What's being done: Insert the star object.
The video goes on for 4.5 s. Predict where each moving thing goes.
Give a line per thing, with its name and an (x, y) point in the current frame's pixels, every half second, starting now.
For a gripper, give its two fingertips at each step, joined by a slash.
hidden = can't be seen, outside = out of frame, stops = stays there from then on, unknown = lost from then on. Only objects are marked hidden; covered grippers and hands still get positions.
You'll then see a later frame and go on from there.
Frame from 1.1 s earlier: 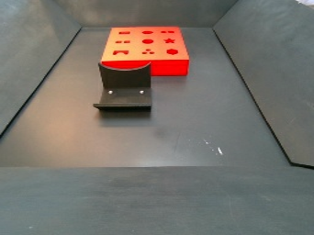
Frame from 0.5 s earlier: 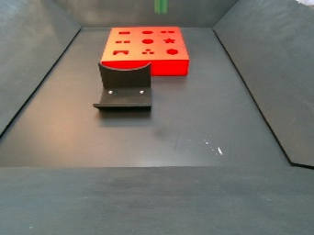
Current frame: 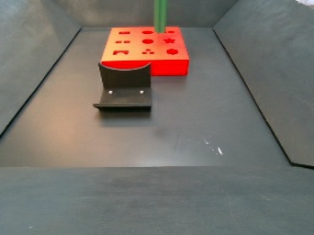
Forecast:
green star peg: (160, 15) (162, 16) (163, 17) (166, 18) (169, 18) (170, 19) (169, 20) (169, 21) (167, 23) (164, 26)
robot gripper: outside outside outside outside outside outside outside outside (159, 13)/(174, 13) (156, 18)/(171, 19)

